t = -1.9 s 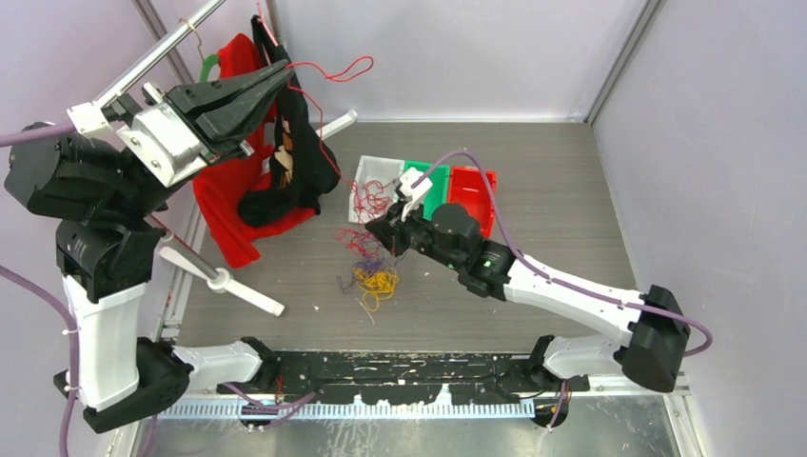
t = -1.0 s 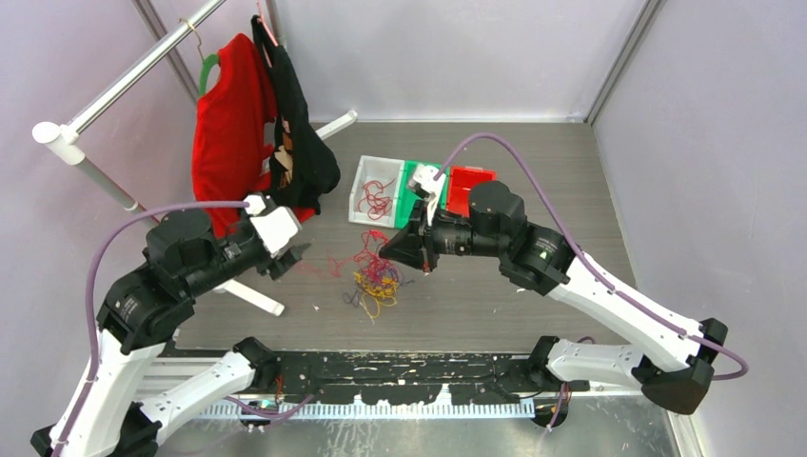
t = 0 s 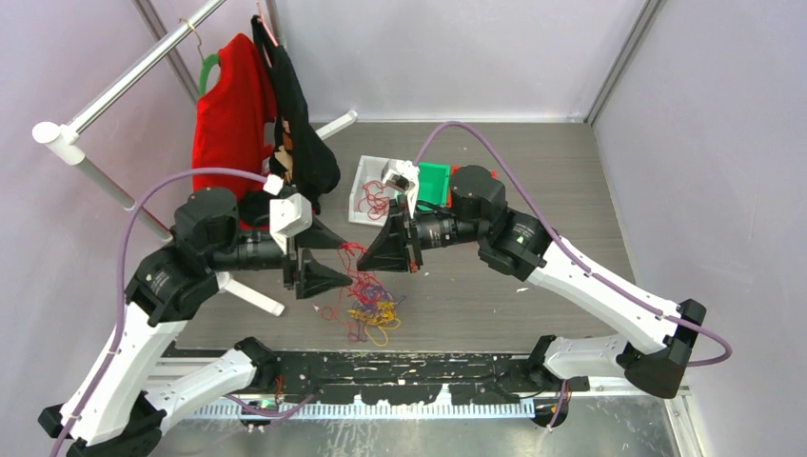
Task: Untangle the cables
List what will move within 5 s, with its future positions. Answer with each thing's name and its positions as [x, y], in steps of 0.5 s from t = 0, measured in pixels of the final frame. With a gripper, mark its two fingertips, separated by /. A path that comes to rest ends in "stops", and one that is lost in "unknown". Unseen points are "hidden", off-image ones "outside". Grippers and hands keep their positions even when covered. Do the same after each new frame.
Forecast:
red cable: [353, 280] [356, 279] [361, 267] [358, 271] [359, 272] [360, 266] [362, 259] [360, 241] [355, 213] [340, 181] [336, 182]
red cable: [363, 282] [363, 279] [369, 273] [366, 275] [366, 277] [366, 273] [367, 269] [362, 263] [374, 270] [396, 282] [407, 286]
purple cable: [373, 304] [372, 303] [374, 302] [375, 302] [374, 302] [372, 301] [370, 299] [366, 291] [365, 286] [375, 297] [385, 298]
robot's left gripper: [350, 245]/[355, 278] [345, 228]/[349, 236] [318, 201]/[322, 205] [346, 217]/[357, 246] [362, 215]/[364, 219] [360, 207]/[360, 209] [361, 205]/[362, 207] [361, 179]/[361, 181] [357, 130]/[358, 132] [301, 61]/[303, 64] outside
robot's right gripper: [358, 265]/[358, 264] [357, 260]/[357, 260] [368, 251]/[368, 250] [361, 252]/[362, 251] [355, 254]/[355, 252] [388, 227]/[397, 210] [355, 235]/[368, 214] [340, 233]/[355, 218] [353, 249]/[370, 235] [378, 271]/[395, 258] [391, 282]/[412, 269]

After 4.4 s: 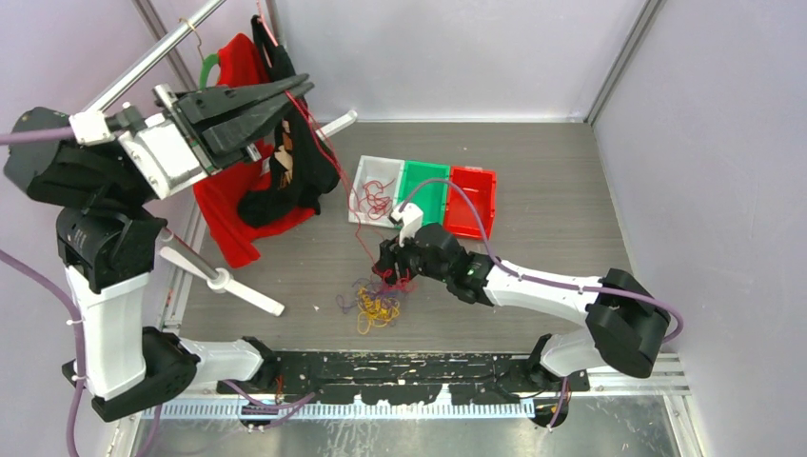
red cable: [340, 181] [337, 181] [333, 182] [329, 183] [361, 177] [394, 171] [389, 129] [378, 116] [384, 116] [373, 139] [377, 179]
red cable: [393, 282] [405, 286] [417, 290] [428, 294] stops
purple cable: [373, 297] [383, 298] [393, 298] [403, 299] stops
robot's left gripper: [312, 76]/[313, 79] outside outside [293, 30]/[295, 33] [354, 70]/[356, 72] [393, 73]/[393, 75] [388, 32]/[389, 33] [380, 10]/[381, 11] [377, 15]/[378, 17] [376, 47]/[376, 48] [372, 106]/[372, 107]
robot's right gripper: [374, 267]/[391, 255] [389, 280]/[409, 267] [392, 278]/[417, 261] [375, 231]/[402, 209] [382, 221]/[413, 204] [413, 202]/[447, 194] [427, 211]/[459, 204] [429, 211]/[460, 206] stops

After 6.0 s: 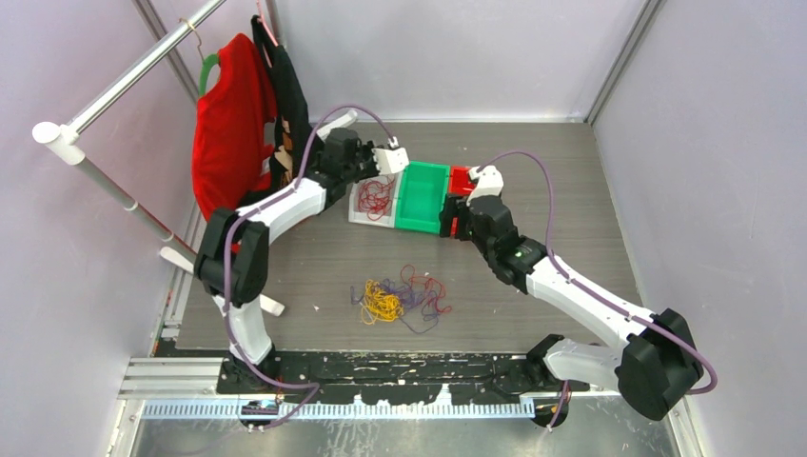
red cable: [427, 292] [427, 292] [427, 292] [427, 292] [427, 292] [427, 292] [427, 292] [427, 292] [425, 291] [413, 285] [401, 278]
robot's left gripper: [371, 155]/[372, 156] [374, 174]/[375, 175] [374, 189]/[375, 192] [370, 163]/[376, 180] [366, 165]/[374, 185] [349, 194]/[356, 216] [345, 197]/[352, 219] [345, 194]/[352, 217] [347, 196]/[354, 218] [368, 237]/[369, 262] [387, 225]/[387, 247]
robot's right gripper: [442, 214]/[470, 212] [445, 212]/[473, 211] [446, 215]/[474, 214] [446, 218]/[473, 216] [433, 235]/[459, 231] [420, 276]/[437, 273] [421, 276]/[433, 274] [419, 277]/[435, 270] [420, 277]/[421, 276] [405, 253]/[405, 253] [388, 248]/[388, 248]

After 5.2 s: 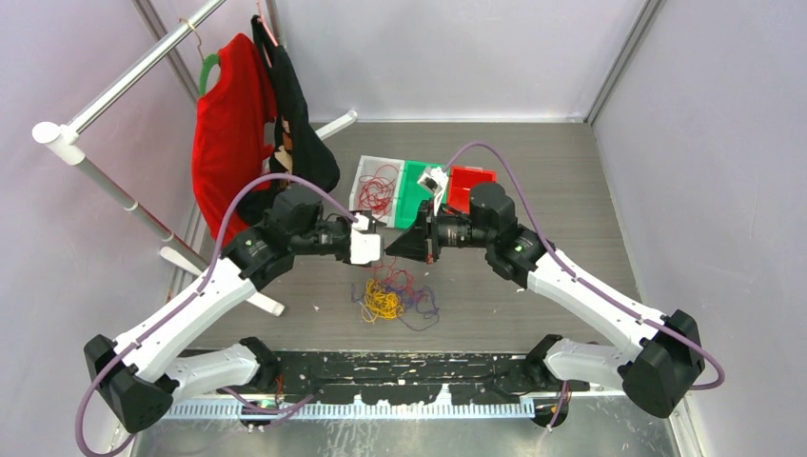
red cable: [395, 275] [396, 274] [395, 240] [390, 196] [385, 151] [380, 105] [371, 104] [371, 132] [377, 172] [377, 183] [377, 188]
purple cable: [407, 302] [407, 302] [401, 293] [396, 290] [391, 286] [386, 283] [395, 283] stops
robot's left gripper: [386, 226]/[386, 249] [390, 240]/[389, 244] [391, 200]/[391, 202] [394, 172]/[395, 174] [383, 107]/[384, 109] [371, 44]/[373, 46] [337, 7]/[339, 9] [382, 103]/[383, 105] [368, 118]/[369, 119] [376, 143]/[377, 144] [381, 151]/[382, 152]
robot's right gripper: [387, 249]/[387, 249] [380, 247]/[382, 244] [395, 243]/[407, 228] [378, 250]/[390, 234] [381, 260]/[392, 249] [401, 271]/[410, 265] [409, 286]/[423, 279] [422, 262]/[440, 255] [441, 250]/[457, 247] [451, 249]/[465, 247] [448, 243]/[470, 241]

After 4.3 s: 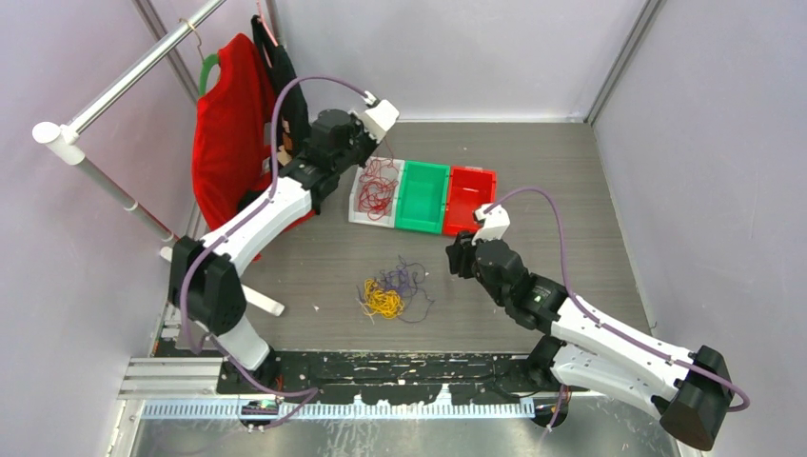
red cable: [377, 181] [377, 187] [377, 189] [377, 193] [376, 196] [376, 197] [375, 198] [375, 197] [376, 196] stops
robot's left gripper: [373, 136]/[373, 137] [380, 149]/[381, 150] [377, 160]/[377, 160] [375, 169]/[377, 172] [368, 166]/[378, 186] [353, 161]/[370, 186] [317, 150]/[347, 172] [310, 177]/[342, 199] [292, 193]/[323, 218] [270, 229]/[300, 259] [279, 243]/[305, 274]
robot's right gripper: [448, 248]/[462, 246] [450, 245]/[470, 242] [446, 240]/[469, 237] [445, 240]/[470, 237] [447, 227]/[478, 225] [419, 201]/[444, 197] [365, 187]/[374, 186] [369, 186]/[379, 184] [364, 188]/[396, 175] [411, 252]/[447, 249] [427, 300]/[454, 300]

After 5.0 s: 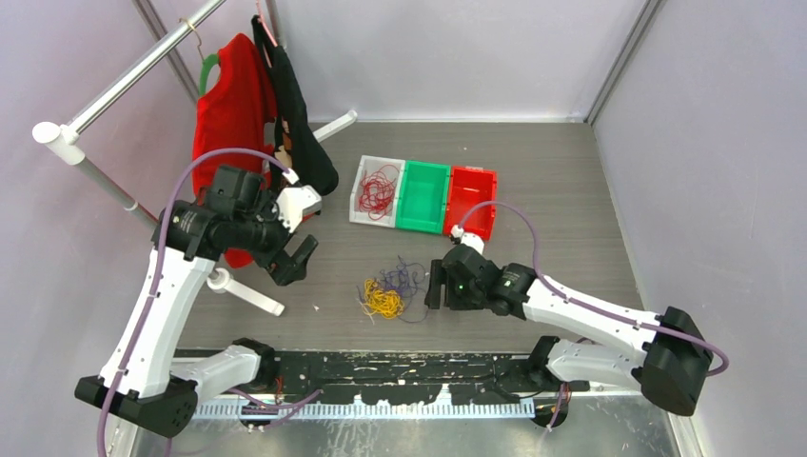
yellow cable: [382, 299] [382, 299] hidden [367, 280] [368, 284] [367, 286] [363, 286] [360, 282] [359, 273] [360, 268] [364, 274]
purple cable: [401, 284] [401, 284] [401, 282] [387, 276] [376, 288] [377, 302] [378, 305] stops
robot's left gripper: [280, 243]/[306, 274] [291, 238]/[314, 269] [292, 235]/[315, 266] [292, 234]/[315, 265] [307, 251]/[322, 281] [335, 253]/[346, 280] [347, 252]/[350, 275] [353, 260]/[354, 274] [349, 240]/[349, 241] [361, 243]/[361, 244] [367, 246]/[367, 248]
robot's right gripper: [427, 301]/[454, 301] [400, 295]/[419, 288] [384, 315]/[397, 303] [384, 298]/[385, 296] [376, 290]/[377, 289] [372, 297]/[374, 295] [369, 296]/[370, 295] [365, 291]/[366, 290] [368, 288]/[370, 286] [380, 253]/[406, 244] [360, 256]/[381, 245]

